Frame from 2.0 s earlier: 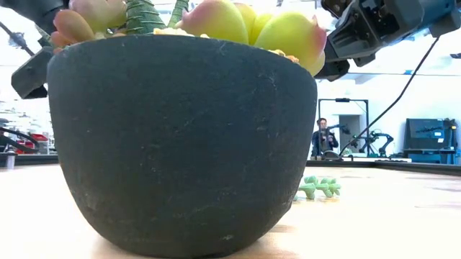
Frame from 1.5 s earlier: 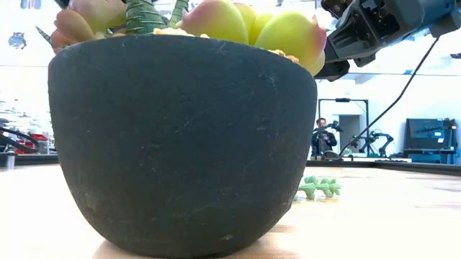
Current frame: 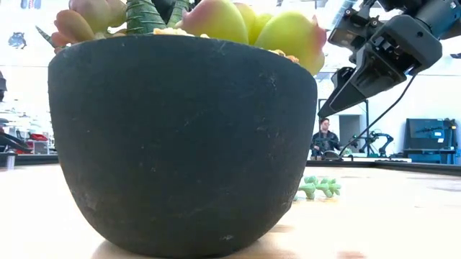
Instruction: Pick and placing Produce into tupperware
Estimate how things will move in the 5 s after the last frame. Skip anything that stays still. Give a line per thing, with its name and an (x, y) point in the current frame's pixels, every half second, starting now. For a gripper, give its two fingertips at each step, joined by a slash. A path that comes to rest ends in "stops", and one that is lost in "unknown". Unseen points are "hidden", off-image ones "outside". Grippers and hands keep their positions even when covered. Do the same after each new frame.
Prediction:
robot's left gripper: (237, 72)/(235, 74) (231, 86)/(229, 81) (224, 115)/(222, 109) (225, 128)/(223, 120) (225, 137)/(223, 128) (228, 137)/(226, 127) (232, 134)/(231, 121) (231, 133)/(230, 121) (243, 106)/(242, 92) (239, 34)/(229, 14) outside
robot's right gripper: (332, 108)/(320, 115) (331, 108)/(320, 115) (330, 106)/(318, 113) (330, 106)/(318, 113) (329, 105)/(318, 113) (330, 105)/(318, 113) (330, 105)/(318, 113) (330, 105)/(318, 113) (330, 106)/(318, 113) (329, 105)/(317, 112) (325, 100)/(314, 109)

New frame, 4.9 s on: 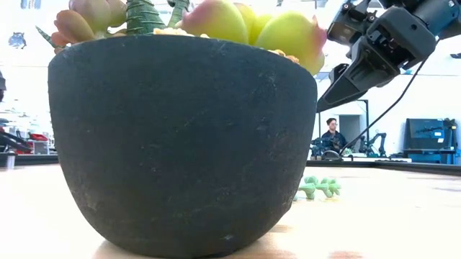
robot's left gripper: (190, 4)/outside outside outside (71, 32)/(54, 27) (87, 48)/(88, 41) (61, 62)/(20, 45) (18, 124)/outside (5, 150)/outside (7, 150)/outside (7, 156)/outside outside
robot's right gripper: (326, 101)/(315, 110) (325, 99)/(314, 108) (324, 98)/(313, 107) (321, 93)/(310, 103) (320, 91)/(308, 101) (321, 92)/(309, 102) (318, 89)/(307, 99) stops

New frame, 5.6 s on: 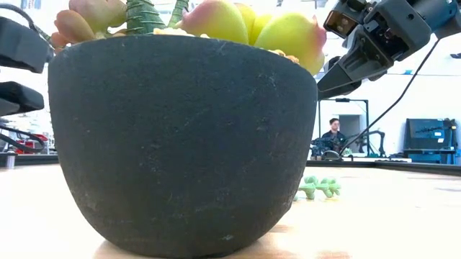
pinkish-red toy produce: hidden hidden hidden hidden hidden hidden (14, 158) (35, 146) hidden hidden hidden
robot's left gripper: outside outside outside outside outside outside (9, 166)/outside (71, 129)/(64, 131) (136, 83)/(132, 84) (181, 64)/(179, 64) (208, 61)/(206, 60)
robot's right gripper: (318, 88)/(307, 99) (318, 88)/(307, 99) (318, 88)/(307, 99) (318, 88)/(307, 99) (318, 88)/(307, 99) (318, 88)/(307, 99) (318, 88)/(307, 99) (318, 88)/(307, 99) (319, 90)/(308, 100) (321, 94)/(309, 103) (311, 99)/(306, 100)

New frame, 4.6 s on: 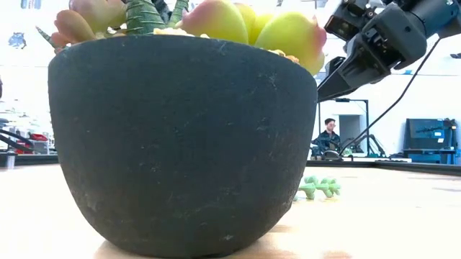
robot's left gripper: (189, 63)/(187, 64) (211, 59)/(210, 58) (228, 93)/(227, 92) (240, 101)/(238, 100) (241, 101)/(239, 99) (239, 104)/(236, 102) (239, 104)/(236, 102) (221, 114)/(223, 117) (225, 57)/(224, 55) (179, 17)/(174, 11) (138, 12)/(129, 6)
robot's right gripper: (318, 95)/(308, 102) (311, 102)/(307, 101) (315, 109)/(312, 106) (316, 111)/(314, 108) (316, 110)/(313, 108) (316, 110)/(313, 108) (316, 110)/(313, 108) (317, 115)/(312, 106) (311, 112)/(317, 103) (315, 74)/(318, 76) (335, 48)/(329, 59)

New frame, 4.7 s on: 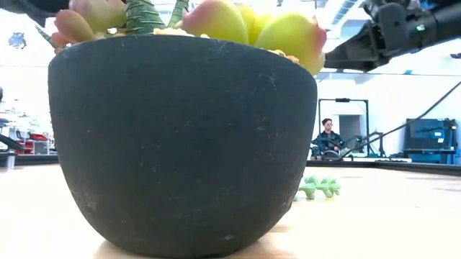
robot's left gripper: (160, 16)/(155, 10) (133, 17)/(124, 11) (127, 24)/(117, 15) (121, 17)/(107, 8) (122, 28)/(108, 19) (118, 33)/(103, 25) (97, 9)/outside (110, 31)/(95, 23) (112, 45)/(98, 37) (120, 56)/(110, 49) (124, 69)/(116, 64)
robot's right gripper: (323, 59)/(323, 65) (337, 50)/(331, 61) (340, 36)/(331, 51) (345, 37)/(334, 52) (355, 49)/(343, 64) (361, 56)/(348, 70) (367, 55)/(354, 69) (363, 59)/(353, 73) (364, 61)/(353, 74) (365, 69)/(352, 80) (361, 79)/(350, 88)

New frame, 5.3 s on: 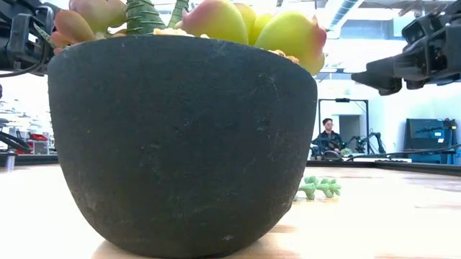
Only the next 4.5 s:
robot's left gripper: (124, 69)/(116, 63) (123, 61)/(114, 55) stops
robot's right gripper: (365, 70)/(352, 79) (365, 61)/(354, 69) stops

